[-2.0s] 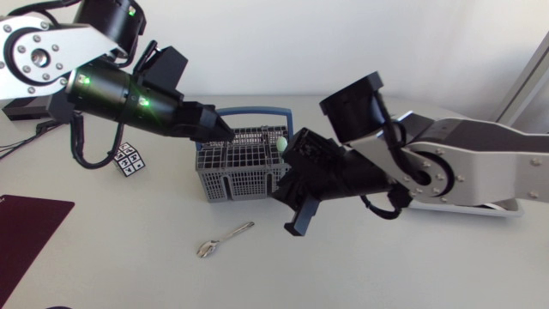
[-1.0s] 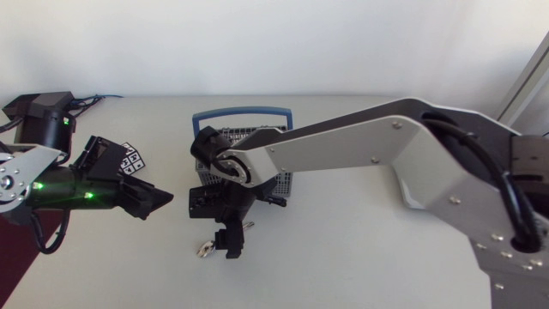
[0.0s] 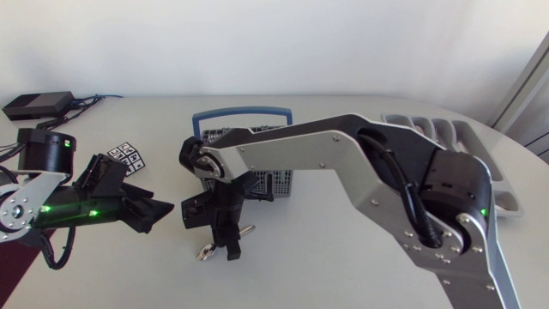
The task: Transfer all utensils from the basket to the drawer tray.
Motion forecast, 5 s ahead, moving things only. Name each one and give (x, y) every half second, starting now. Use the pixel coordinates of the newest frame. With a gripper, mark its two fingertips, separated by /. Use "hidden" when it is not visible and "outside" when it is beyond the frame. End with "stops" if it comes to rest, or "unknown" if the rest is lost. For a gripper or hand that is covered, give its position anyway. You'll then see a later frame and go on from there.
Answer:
metal spoon: (225, 243) (250, 248) (326, 229) (413, 205) (468, 197) (486, 197) (479, 202) stops
robot's left gripper: (154, 193)/(175, 207) (153, 192)/(175, 206) (163, 193)/(185, 210) (171, 192)/(195, 211) (180, 185)/(204, 205) (185, 181)/(210, 201) (195, 178)/(221, 197) (198, 177)/(224, 197) (195, 175)/(221, 194) (192, 172)/(219, 190) (192, 171)/(218, 189)
robot's right gripper: (223, 248)/(222, 244) (234, 258)/(234, 257) (323, 236)/(323, 235) (417, 210)/(417, 209) (477, 198)/(477, 197) (481, 190)/(481, 189) (475, 200)/(475, 189) (432, 183)/(434, 161) (320, 166)/(330, 146) (279, 149)/(293, 138) (272, 149)/(283, 142)

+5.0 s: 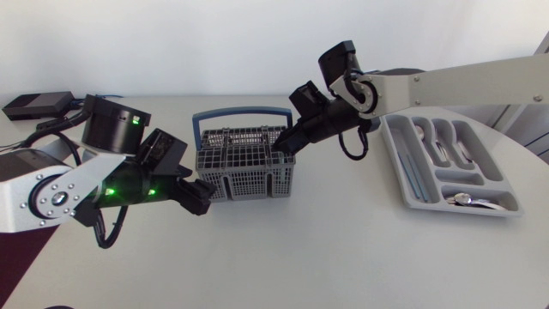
light green plastic spoon: (282, 159) (282, 159) (282, 153) (285, 135) (334, 127) (431, 146) (485, 181) (481, 200) stops
robot's left gripper: (192, 171)/(218, 189) (192, 172)/(218, 189) (192, 174)/(218, 192) (192, 174)/(218, 192) (191, 173)/(217, 191) (189, 173)/(215, 191) (187, 174)/(213, 192) (186, 175)/(213, 193) (171, 171)/(199, 186) (155, 174)/(183, 184) (158, 172)/(185, 182)
robot's right gripper: (272, 149)/(283, 142) (275, 145)/(276, 145) (274, 141)/(274, 141) (281, 116)/(281, 116) (321, 96)/(321, 96) (433, 134)/(434, 134) (480, 166)/(480, 166) (470, 184)/(473, 183) (459, 191)/(481, 181) (389, 172)/(411, 159) (342, 177)/(363, 163)

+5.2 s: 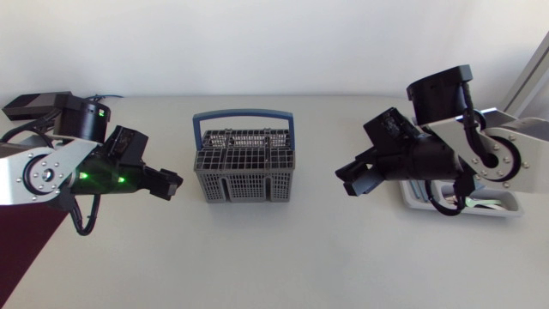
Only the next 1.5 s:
robot's left gripper: (157, 172)/(184, 181) (138, 165)/(172, 178) (118, 171)/(157, 185) (104, 174)/(146, 190)
robot's right gripper: (335, 176)/(357, 161) (345, 174)/(378, 152) (390, 163)/(432, 144) (430, 173)/(482, 159)

